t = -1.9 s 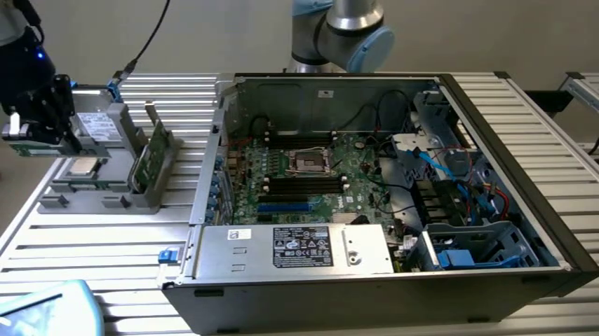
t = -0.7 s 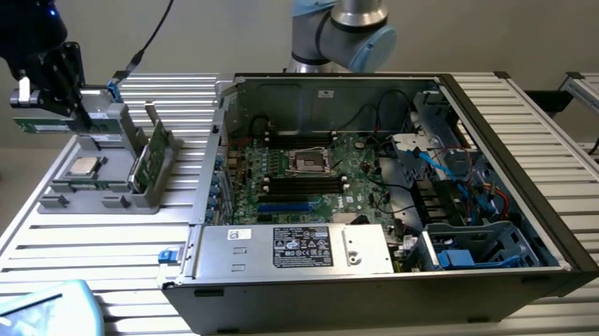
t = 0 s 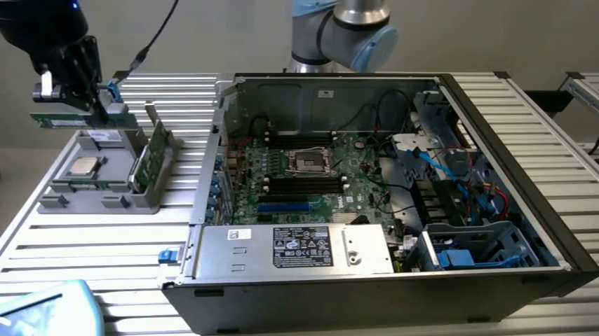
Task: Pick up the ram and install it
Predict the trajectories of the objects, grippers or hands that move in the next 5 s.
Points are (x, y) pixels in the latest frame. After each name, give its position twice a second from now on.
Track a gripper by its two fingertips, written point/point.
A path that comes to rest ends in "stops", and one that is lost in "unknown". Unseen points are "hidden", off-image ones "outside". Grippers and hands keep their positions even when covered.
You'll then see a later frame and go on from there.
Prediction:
green RAM stick: (85, 120) (96, 117) (106, 113) (115, 109) (127, 105) (139, 101) (152, 97) (166, 93) (183, 91) (202, 92) (225, 95)
gripper: (99, 119)/(98, 121) (110, 116)/(109, 118) (119, 112)/(119, 114) (129, 107)/(128, 109) (140, 103)/(139, 105) (152, 99)/(152, 101) (166, 95)/(165, 97) (181, 92)/(181, 94) (197, 89)/(196, 91) (215, 90)/(214, 92) (233, 92)/(233, 94)

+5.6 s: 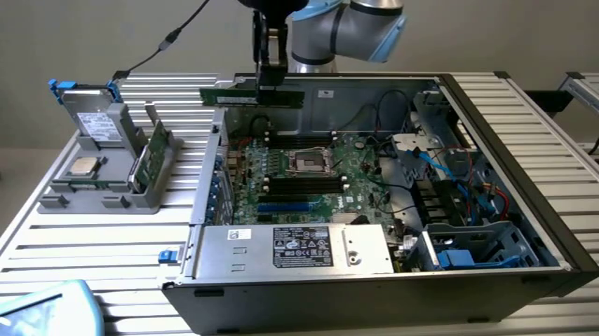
green RAM stick: (252, 98) (267, 100) (284, 102) (301, 106) (318, 108) (325, 109) stops
gripper: (259, 96)/(259, 98) (279, 98)/(279, 100) (297, 100)/(297, 103) (313, 104)/(314, 106) (330, 106)/(330, 108) (338, 108)/(338, 110) stops

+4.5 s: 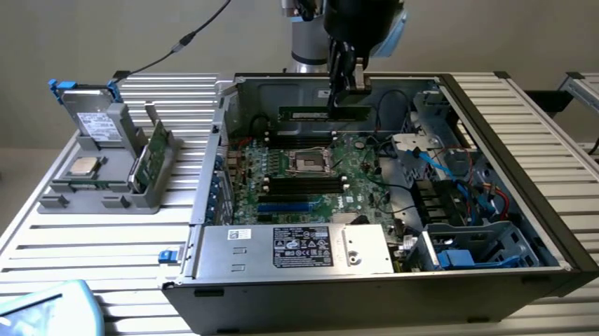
green RAM stick: (325, 114) (325, 114) (325, 114) (325, 114) (324, 115) (322, 118) (319, 122) (315, 127) (313, 131) (311, 135) (309, 139)
gripper: (335, 112)/(335, 114) (335, 112)/(335, 114) (335, 112)/(335, 114) (335, 112)/(335, 114) (335, 112)/(335, 114) (332, 116)/(333, 118) (330, 121)/(330, 123) (327, 125)/(327, 127) (322, 130)/(323, 131) (320, 134)/(320, 136) (319, 138)/(319, 140)

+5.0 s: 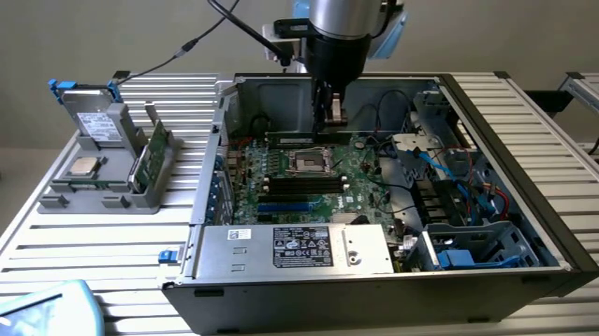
green RAM stick: (309, 139) (309, 144) (309, 148) (309, 152) (309, 155) (309, 158) (309, 161) (308, 165) (307, 167) (307, 170) (306, 172)
gripper: (319, 138)/(319, 140) (318, 142)/(319, 144) (318, 146)/(318, 148) (317, 150)/(318, 152) (317, 154)/(318, 156) (318, 157)/(318, 159) (318, 161)/(318, 163) (317, 164)/(318, 166) (317, 166)/(317, 168) stops

